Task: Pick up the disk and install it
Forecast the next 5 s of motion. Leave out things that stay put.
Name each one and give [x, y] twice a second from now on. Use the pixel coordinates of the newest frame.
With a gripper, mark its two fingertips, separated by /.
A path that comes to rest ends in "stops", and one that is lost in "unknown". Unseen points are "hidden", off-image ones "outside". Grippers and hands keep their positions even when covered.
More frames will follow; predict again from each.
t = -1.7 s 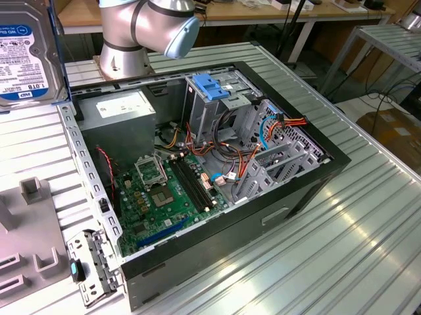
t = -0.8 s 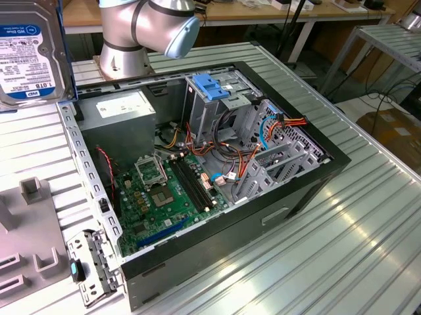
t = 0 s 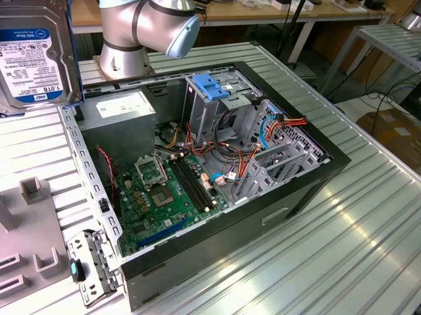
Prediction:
hard disk in blue caddy: [25, 58] [32, 59] [39, 61] [44, 61] [49, 62] [54, 62] [58, 62] [63, 62] [67, 62] [98, 60] [108, 60]
gripper: outside outside/[2, 49] [7, 36]/[11, 49] [14, 36]/[18, 50] [18, 36]/[23, 50] [25, 37]/[29, 50] [30, 37]/[35, 50] [35, 37]/[40, 50] [40, 37]/[45, 50] [64, 36]/[70, 48] [85, 36]/[91, 48]

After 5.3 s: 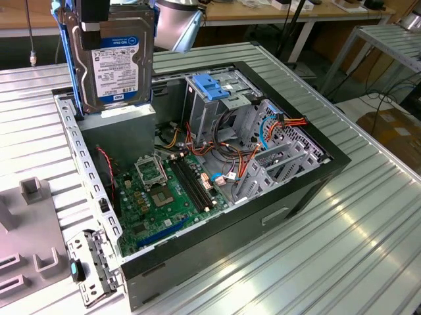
hard disk in blue caddy: [111, 60] [128, 61] [147, 61] [154, 61] [154, 61] [154, 62] [156, 64] [157, 66] [159, 68] [161, 70] [162, 72]
gripper: [89, 38]/[95, 50] [110, 40]/[117, 51] [134, 40]/[142, 51] [135, 40]/[143, 51] [135, 40]/[143, 51] [136, 40]/[144, 52] [137, 42]/[145, 54] [139, 44]/[147, 56] [141, 47]/[149, 59] [143, 49]/[151, 61] [144, 50]/[153, 63]

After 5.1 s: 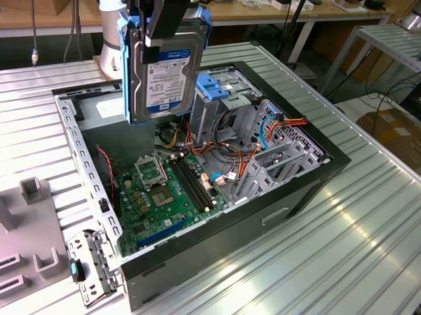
hard disk in blue caddy: [162, 72] [164, 74] [166, 76] [168, 77] [171, 79] [173, 81] [175, 83] [178, 85] [182, 89] [184, 90] [186, 92]
gripper: [144, 51]/[153, 63] [146, 52]/[155, 64] [148, 54]/[157, 67] [150, 56]/[159, 68] [152, 58]/[162, 70] [154, 59]/[164, 72] [156, 60]/[165, 73] [160, 63]/[169, 76] [163, 66]/[173, 80] [166, 69]/[176, 83] [168, 71]/[178, 84]

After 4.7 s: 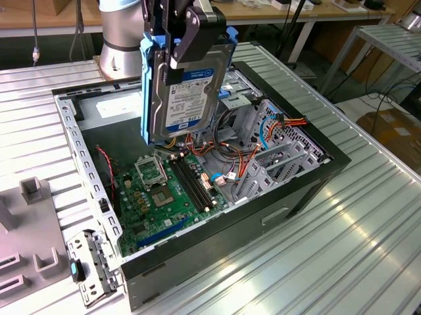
hard disk in blue caddy: [185, 91] [187, 93] [190, 95] [192, 96] [196, 98] [199, 100] [205, 102] [210, 103] [216, 105] [221, 105] [226, 105]
gripper: [166, 70]/[176, 83] [168, 71]/[178, 85] [171, 73]/[181, 87] [174, 75]/[184, 88] [177, 76]/[187, 90] [180, 78]/[191, 92] [185, 81]/[196, 95] [189, 84]/[200, 99] [198, 85]/[210, 99] [208, 84]/[220, 98] [214, 83]/[225, 98]

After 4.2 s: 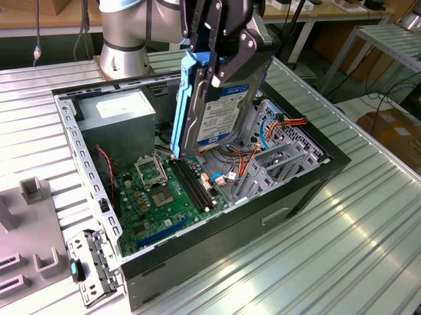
hard disk in blue caddy: [218, 106] [223, 105] [228, 105] [233, 104] [238, 104] [242, 104] [245, 105] [249, 105] [252, 106] [255, 107] [257, 108]
gripper: [202, 84]/[214, 99] [211, 84]/[222, 98] [215, 84]/[227, 98] [219, 83]/[231, 97] [226, 83]/[238, 96] [229, 83]/[241, 97] [233, 83]/[245, 97] [237, 84]/[249, 97] [240, 85]/[253, 99] [243, 86]/[255, 100] [244, 87]/[257, 101]

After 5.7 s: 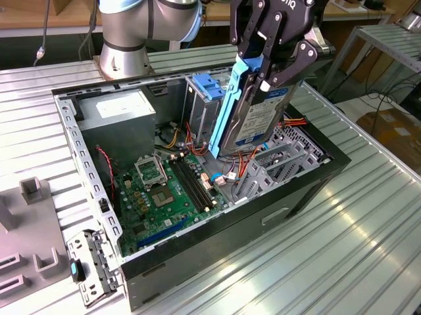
hard disk in blue caddy: [257, 108] [258, 108] [258, 108] [258, 108] [259, 108] [259, 108] [260, 109] [267, 114] [276, 115] [284, 114] [291, 115]
gripper: [245, 87]/[257, 101] [245, 87]/[258, 101] [246, 87]/[258, 101] [246, 87]/[259, 101] [246, 87]/[259, 101] [246, 87]/[259, 101] [247, 87]/[259, 101] [253, 94]/[266, 108] [265, 93]/[278, 107] [278, 94]/[291, 106] [286, 95]/[299, 107]

